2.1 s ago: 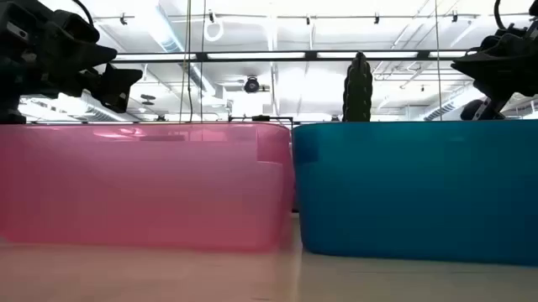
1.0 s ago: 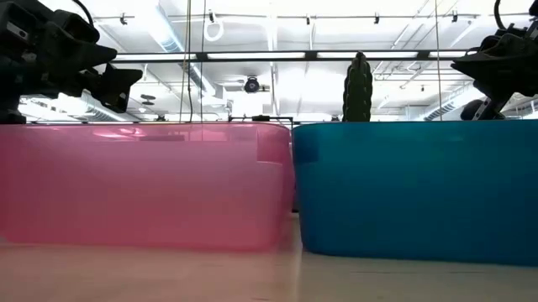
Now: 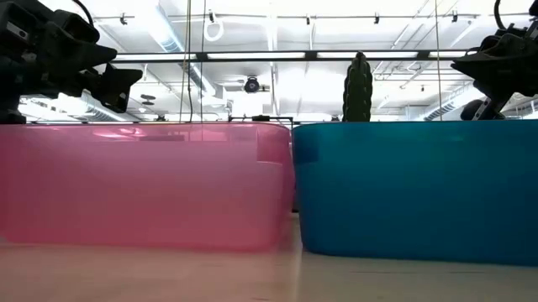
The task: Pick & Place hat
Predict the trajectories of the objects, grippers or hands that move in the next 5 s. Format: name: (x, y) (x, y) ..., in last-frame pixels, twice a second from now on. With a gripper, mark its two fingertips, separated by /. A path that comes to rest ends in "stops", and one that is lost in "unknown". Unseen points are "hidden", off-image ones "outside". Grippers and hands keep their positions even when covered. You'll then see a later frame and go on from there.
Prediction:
robot's right gripper: (457, 65)/(455, 68) (457, 65)/(455, 68) (457, 65)/(455, 68) (455, 65)/(453, 68) (441, 60)/(439, 62) outside outside outside outside outside outside

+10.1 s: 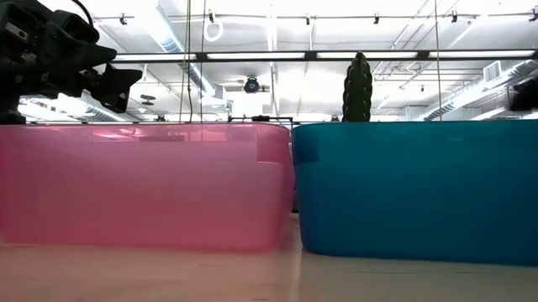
black cap: (531, 95) (445, 32) (400, 64) hidden hidden hidden hidden hidden hidden hidden hidden
robot's right gripper: outside outside (422, 66)/(422, 66) (430, 130)/(430, 130) (459, 132)/(439, 136) (431, 113)/(424, 115) (417, 148)/(424, 143) (424, 181)/(434, 177) (428, 189)/(431, 187) (442, 146)/(442, 146) (399, 62)/(399, 62)

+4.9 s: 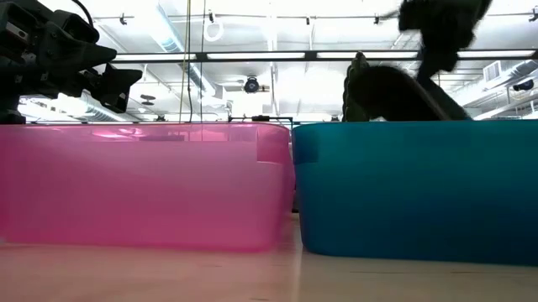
black cap: (409, 116) (385, 82) (360, 49) (355, 41) (354, 40) (354, 39) (355, 40) (379, 88) (390, 137) hidden hidden
robot's right gripper: (411, 82)/(411, 82) (373, 28)/(373, 28) (374, 26)/(374, 26) (379, 21)/(379, 21) (371, 14)/(371, 14) (374, 25)/(374, 25) (373, 27)/(373, 27) (396, 64)/(396, 64) (409, 125)/(409, 125) (430, 158)/(430, 158) (428, 172)/(423, 171)

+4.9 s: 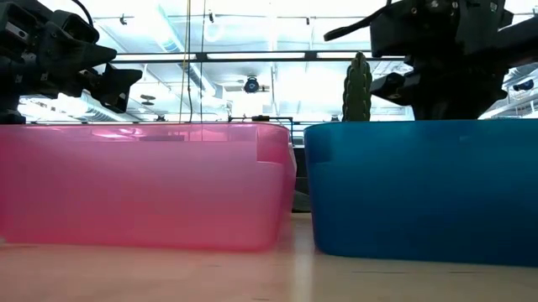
robot's right gripper: (428, 172)/(424, 171) (436, 164)/(416, 162) (436, 151)/(395, 148) (411, 79)/(368, 87) (314, 29)/(311, 29) (296, 42)/(302, 42) (289, 52)/(298, 52) (285, 68)/(297, 73) (293, 97)/(305, 103) (286, 141)/(300, 144) (285, 172)/(298, 173)

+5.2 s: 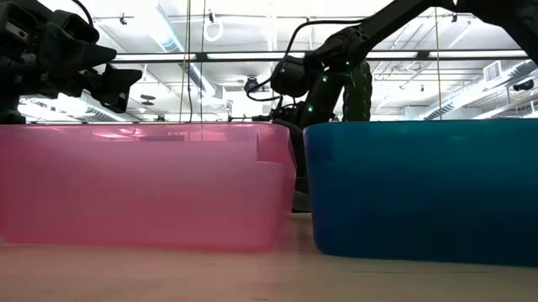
dark grey cap: (301, 195) (301, 195) (317, 163) (332, 131) (348, 99) hidden hidden hidden hidden (402, 154) (402, 154)
robot's right gripper: (282, 172)/(296, 172) (282, 184)/(292, 185) (288, 179)/(289, 179) (305, 109)/(305, 109) (350, 77)/(350, 77) (397, 86)/(397, 86) (410, 139)/(410, 139) (412, 173)/(410, 174) (410, 143)/(393, 149) (402, 25)/(377, 49) outside

